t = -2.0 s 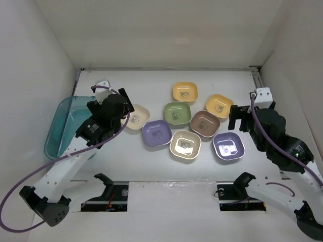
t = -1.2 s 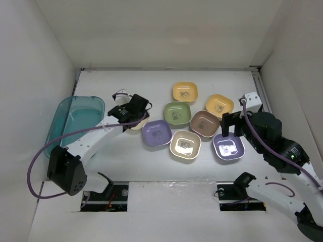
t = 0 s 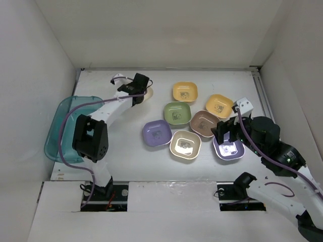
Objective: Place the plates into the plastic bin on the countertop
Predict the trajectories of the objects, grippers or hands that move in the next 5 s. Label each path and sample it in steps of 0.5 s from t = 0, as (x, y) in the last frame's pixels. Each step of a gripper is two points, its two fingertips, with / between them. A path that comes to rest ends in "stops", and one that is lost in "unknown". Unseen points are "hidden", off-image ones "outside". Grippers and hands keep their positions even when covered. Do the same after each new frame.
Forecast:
cream plate: (138, 94) (84, 102) (86, 111) (87, 115) (88, 115) (88, 115) (88, 115) (88, 115) (88, 115) (88, 115) hidden
purple plate: (157, 133) (157, 133) (157, 133) (157, 133) (157, 133) (157, 133) (154, 132) (129, 121) (87, 98) (89, 107) (87, 114)
robot's left gripper: (130, 100)/(130, 100) (79, 114)/(80, 113) (80, 128)/(81, 128) (85, 123)/(88, 114) (100, 104)/(112, 89) (136, 136)/(154, 130) (135, 143)/(143, 139) (125, 130)/(126, 129) (78, 111)/(78, 110) (85, 118)/(85, 114) (93, 113)/(101, 96)
robot's right gripper: (212, 128)/(230, 118) (210, 130)/(228, 119) (209, 130)/(225, 119) (210, 131)/(226, 119) (209, 130)/(227, 119) (215, 123)/(233, 113) (214, 123)/(233, 113) (214, 123)/(233, 113) (208, 123)/(226, 113) stops

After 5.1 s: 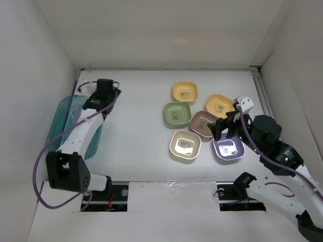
green plate: (178, 113) (178, 113) (178, 113) (156, 109) (124, 108) (96, 109) (85, 114) stops
cream plate: (185, 145) (185, 145) (185, 145) (185, 145) (185, 145) (185, 145) (185, 145) (185, 145) (185, 144) (183, 140) (147, 125)
robot's left gripper: (104, 108)/(115, 93) (150, 109)/(166, 104) (159, 112)/(167, 110) (142, 110)/(142, 110) (87, 99)/(87, 98) (80, 120)/(80, 120) (74, 127)/(77, 112) (128, 106)/(144, 97) (161, 130)/(178, 133) (170, 135)/(171, 135) (141, 127)/(142, 127)
robot's right gripper: (208, 123)/(226, 113) (214, 121)/(233, 112) (215, 122)/(234, 114) (215, 122)/(234, 114) (214, 122)/(233, 114) (208, 123)/(226, 113) (208, 123)/(226, 113) (214, 119)/(234, 112) (220, 117)/(240, 113) stops

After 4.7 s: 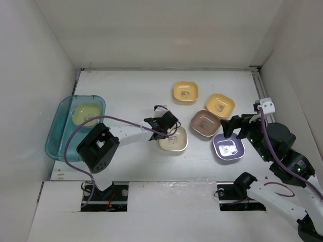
cream plate: (173, 138) (122, 113) (86, 102) (86, 109) (87, 114) (87, 114) (87, 114) (87, 114) (87, 114) (87, 114) hidden
brown plate: (206, 123) (206, 123) (206, 123) (206, 123) (206, 123) (205, 123) (195, 122) (121, 102) (89, 103) (87, 113) (87, 114)
robot's left gripper: (160, 134)/(160, 134) (101, 109)/(101, 108) (77, 114)/(77, 113) (83, 112)/(89, 94) (188, 107)/(205, 110) (187, 116)/(199, 119) (182, 123)/(183, 123) (110, 101)/(110, 100) (84, 110)/(84, 110) (81, 121)/(83, 102) (152, 74)/(168, 67)
robot's right gripper: (221, 119)/(242, 114) (215, 117)/(234, 112) (212, 119)/(231, 112) (214, 119)/(233, 112) (236, 112)/(258, 110) (243, 117)/(265, 116) (241, 118)/(263, 116) (229, 117)/(250, 114) (219, 118)/(239, 112) (218, 118)/(238, 111) (221, 118)/(241, 112)

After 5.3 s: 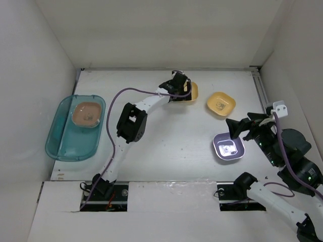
yellow plate: (186, 91) (177, 92) (137, 95) (86, 102) (85, 106) (86, 112) stops
yellow plate: (221, 104) (221, 104) (221, 104) (221, 104) (221, 104) (221, 104) (221, 104) (221, 104) (216, 106) (149, 99) (95, 97)
robot's left gripper: (172, 99)/(188, 98) (173, 96)/(174, 96) (115, 94)/(116, 93) (85, 119)/(85, 118) (83, 124)/(83, 106) (149, 78)/(165, 70) (194, 102)/(210, 106) (196, 102)/(210, 103) (202, 103)/(203, 103) (140, 82)/(141, 82) (86, 116)/(86, 115)
robot's right gripper: (227, 118)/(248, 113) (231, 120)/(252, 114) (226, 120)/(247, 114) (220, 122)/(239, 113) (220, 123)/(239, 114) (229, 116)/(251, 114) (251, 122)/(272, 124) (252, 126)/(274, 127) (254, 128)/(276, 128) (228, 124)/(249, 122) (207, 134)/(225, 131)

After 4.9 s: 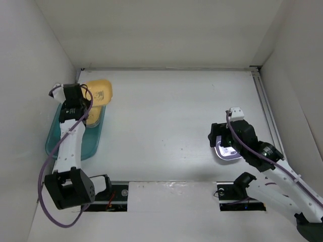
yellow plate: (96, 93) (90, 106) (80, 106) (83, 110) (85, 111) hidden (86, 112) stops
purple plate: (229, 146) (229, 146) (229, 146) (229, 146) (228, 146) (228, 146) (216, 140) hidden (159, 131) (159, 128) (155, 122)
robot's left gripper: (86, 104)/(86, 104) (82, 117)/(82, 117) (75, 121)/(75, 120) (78, 124)/(78, 123) (82, 127)/(82, 108) (92, 111)/(100, 93) (104, 113)/(118, 100) (138, 110)/(156, 107) (138, 123)/(153, 120) (140, 120)/(151, 118) (146, 120)/(147, 120)
robot's right gripper: (209, 136)/(227, 133) (204, 136)/(222, 133) (206, 139)/(223, 139) (206, 140)/(224, 140) (205, 140)/(222, 140) (201, 146)/(216, 146) (200, 139)/(200, 139) (171, 147)/(171, 147) (157, 146)/(157, 146) (154, 140)/(154, 140) (154, 139)/(156, 133)

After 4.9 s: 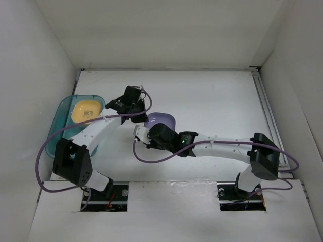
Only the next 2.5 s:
purple plate: (159, 125) (120, 101) (93, 102) (85, 111) stops
robot's left gripper: (147, 120)/(147, 120) (112, 104)/(112, 104) (76, 111)/(76, 110) (72, 126)/(73, 110) (69, 107)/(78, 88) (65, 124)/(83, 111)
robot's right gripper: (155, 138)/(155, 135) (160, 137)/(170, 122) (166, 136)/(179, 122) (171, 133)/(185, 118) (184, 128)/(201, 114) (244, 120)/(265, 111)

